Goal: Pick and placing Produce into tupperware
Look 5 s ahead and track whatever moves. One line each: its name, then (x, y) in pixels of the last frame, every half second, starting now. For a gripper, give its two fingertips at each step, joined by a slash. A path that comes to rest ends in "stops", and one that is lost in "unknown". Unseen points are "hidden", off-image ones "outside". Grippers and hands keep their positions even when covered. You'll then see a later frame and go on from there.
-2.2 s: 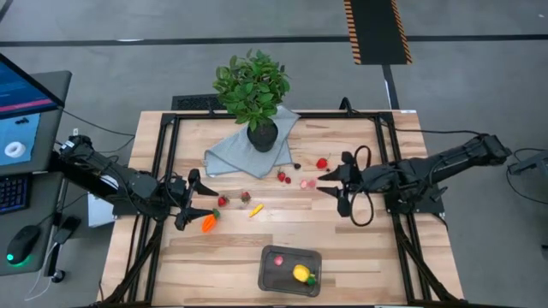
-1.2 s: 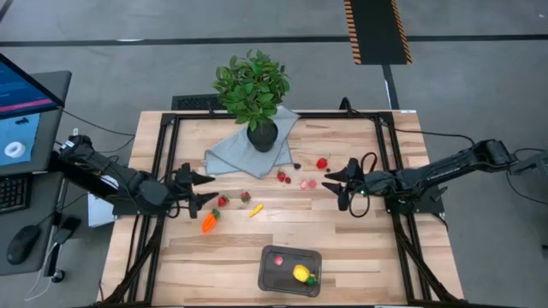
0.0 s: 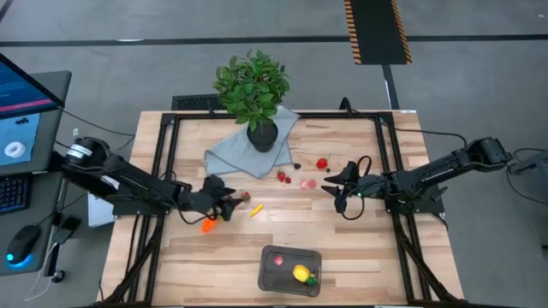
strawberry: (246, 197) (246, 197) (246, 197) (247, 196) (248, 195) (249, 195) (249, 195) (249, 194) (248, 193) hidden (269, 220)
robot's left gripper: (237, 190)/(243, 199) (243, 196)/(250, 204) (240, 197)/(248, 204) (241, 199)/(246, 202) (244, 200)/(244, 200) (246, 201)/(246, 201) (241, 196)/(247, 201) (241, 194)/(245, 197) (245, 197)/(245, 197) (253, 199)/(253, 199) (265, 211)/(265, 211)

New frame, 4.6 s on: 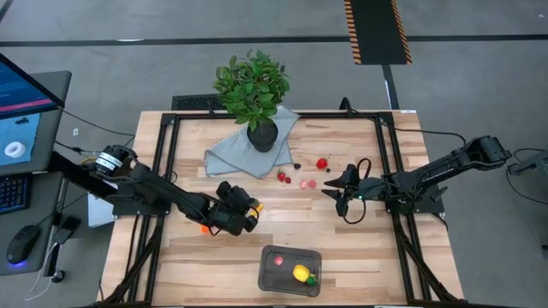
robot's left gripper: (254, 199)/(254, 199) (268, 216)/(268, 216) (266, 218)/(266, 218) (260, 213)/(263, 220) (263, 214)/(267, 227) (269, 218)/(272, 229) (270, 219)/(272, 230) (272, 216)/(274, 228) (276, 223)/(277, 234) stops

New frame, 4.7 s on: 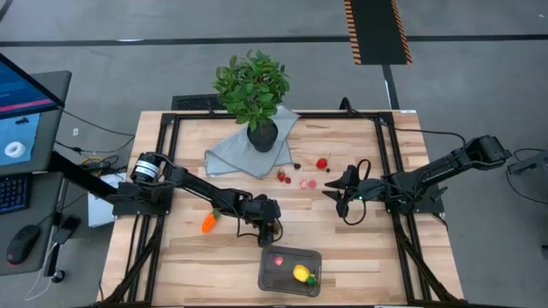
strawberry: (275, 227) (278, 226) (283, 222) (288, 237) hidden hidden hidden hidden hidden (279, 285) (279, 285)
robot's left gripper: (275, 223)/(277, 232) (276, 223)/(277, 231) (284, 218)/(285, 226) (293, 228)/(293, 237) (289, 251)/(289, 261) (285, 263)/(285, 272) (285, 258)/(286, 269) (293, 256)/(293, 269) (296, 245)/(294, 261) (265, 221)/(261, 238) (226, 199)/(222, 214)
robot's right gripper: (323, 192)/(325, 185) (323, 192)/(325, 185) (323, 192)/(325, 185) (323, 192)/(325, 185) (323, 192)/(325, 185) (323, 194)/(325, 187) (323, 195)/(325, 188) (323, 195)/(325, 188) (323, 195)/(325, 188) (321, 194)/(323, 187) (318, 171)/(321, 166)

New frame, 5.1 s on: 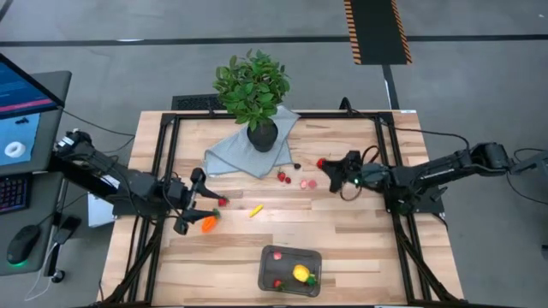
red cherry with stem: (322, 163) (322, 163) (322, 163) (322, 163) (322, 163) (322, 163) (322, 163) (320, 163) (317, 162) (309, 170) (302, 194)
robot's right gripper: (320, 164)/(323, 160) (330, 154)/(335, 153) (330, 153)/(339, 154) (333, 155)/(341, 158) (330, 154)/(337, 158) (322, 152)/(329, 156) (319, 153)/(326, 157) (322, 156)/(323, 156) (319, 153)/(319, 153) (308, 160)/(308, 160) (296, 184)/(296, 184)

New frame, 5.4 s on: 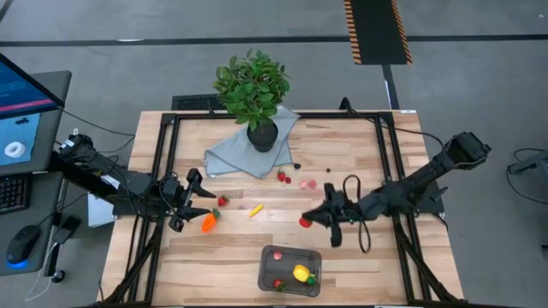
red cherry with stem: (306, 222) (289, 264) (285, 268) (284, 264) (283, 259) stops
robot's left gripper: (216, 197)/(211, 210) (217, 198)/(213, 211) (218, 199)/(214, 212) (219, 189)/(217, 200) (223, 184)/(224, 195) (231, 181)/(233, 191) (248, 180)/(250, 192) (270, 179)/(273, 190) (282, 176)/(285, 187) (288, 175)/(291, 186) (289, 175)/(292, 186)
robot's right gripper: (303, 217)/(303, 217) (284, 259)/(284, 259) (280, 265)/(280, 263) (277, 263)/(277, 258) (273, 243)/(273, 237) (284, 218)/(285, 205) (313, 210)/(312, 198) (319, 219)/(317, 207) stops

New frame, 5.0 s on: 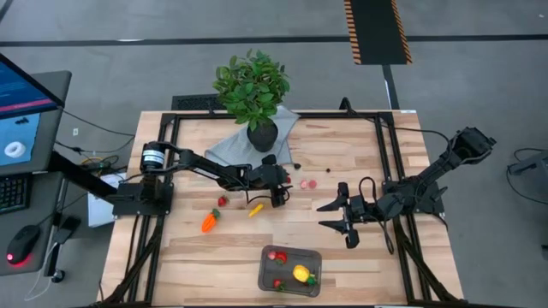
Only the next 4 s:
small red raspberry: (288, 180) (288, 180) (288, 180) hidden hidden hidden hidden hidden (282, 277)
robot's left gripper: (289, 175)/(292, 186) (290, 177)/(292, 187) (291, 178)/(292, 182) (299, 182)/(299, 182) (304, 196)/(304, 196) (296, 234)/(296, 234) (285, 261)/(285, 261) (287, 262)/(287, 262) (289, 252)/(290, 263)
robot's right gripper: (319, 223)/(317, 210) (319, 222)/(317, 210) (319, 221)/(317, 209) (318, 221)/(317, 209) (318, 210)/(319, 199) stops

